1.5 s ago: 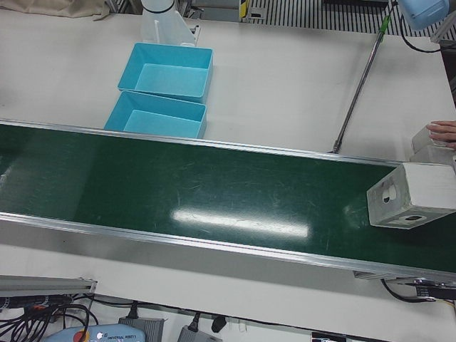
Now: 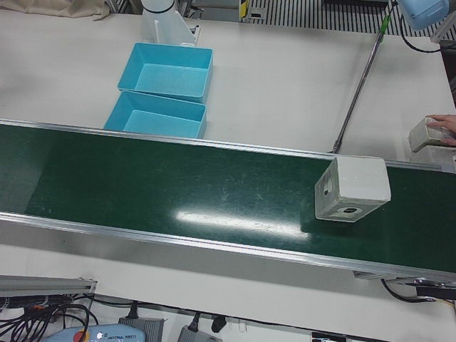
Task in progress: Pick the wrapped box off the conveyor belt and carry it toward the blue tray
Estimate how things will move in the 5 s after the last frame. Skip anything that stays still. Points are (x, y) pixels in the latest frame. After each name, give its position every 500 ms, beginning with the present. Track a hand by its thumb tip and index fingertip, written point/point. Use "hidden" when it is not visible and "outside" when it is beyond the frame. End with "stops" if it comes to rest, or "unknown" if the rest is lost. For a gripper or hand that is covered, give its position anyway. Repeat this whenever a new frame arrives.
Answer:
white plastic-wrapped box: (351, 189) (332, 187) (314, 184) (296, 182) (278, 180) (257, 178) (236, 176) (217, 174) (197, 172) (179, 169) (162, 167)
left hand, black and white five-fingered robot hand: outside outside (50, 88)/(42, 162) (47, 93)/(37, 170) (42, 99)/(31, 180) (40, 104)/(27, 185) (39, 109)/(24, 187) (35, 108)/(20, 187) (31, 108)/(15, 186) (33, 107)/(18, 188) (38, 106)/(24, 191)

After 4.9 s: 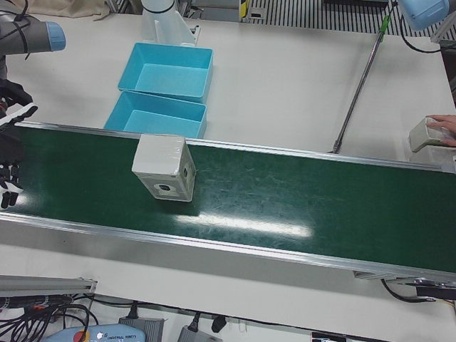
white plastic-wrapped box: (166, 167) (150, 165) (133, 163) (116, 161) (99, 160) (85, 156) (71, 151) (58, 146) (58, 134) (82, 99) (108, 61)
white plastic-wrapped box: (435, 133) (435, 133) (435, 133) (435, 133) (435, 133) (435, 133) (435, 133) (435, 133) (435, 130) (434, 126) (433, 123)
left hand, black and white five-fingered robot hand: (36, 106)/(23, 190) (45, 107)/(29, 192) (54, 108)/(36, 193) (63, 109)/(42, 193) (71, 110)/(47, 192) (69, 114)/(51, 183) (67, 118)/(55, 175) (65, 121)/(58, 165) (62, 111)/(47, 148) (76, 77)/(69, 110) (92, 40)/(96, 71)
hand, bare human hand on the right: (440, 141)/(426, 124) (440, 141)/(426, 124) (440, 141)/(426, 124) (440, 141)/(426, 124) (440, 141)/(426, 124) (440, 141)/(426, 124) (440, 141)/(426, 124) (440, 141)/(426, 123) (441, 137)/(425, 115) (441, 119)/(429, 104) (441, 101)/(434, 93)

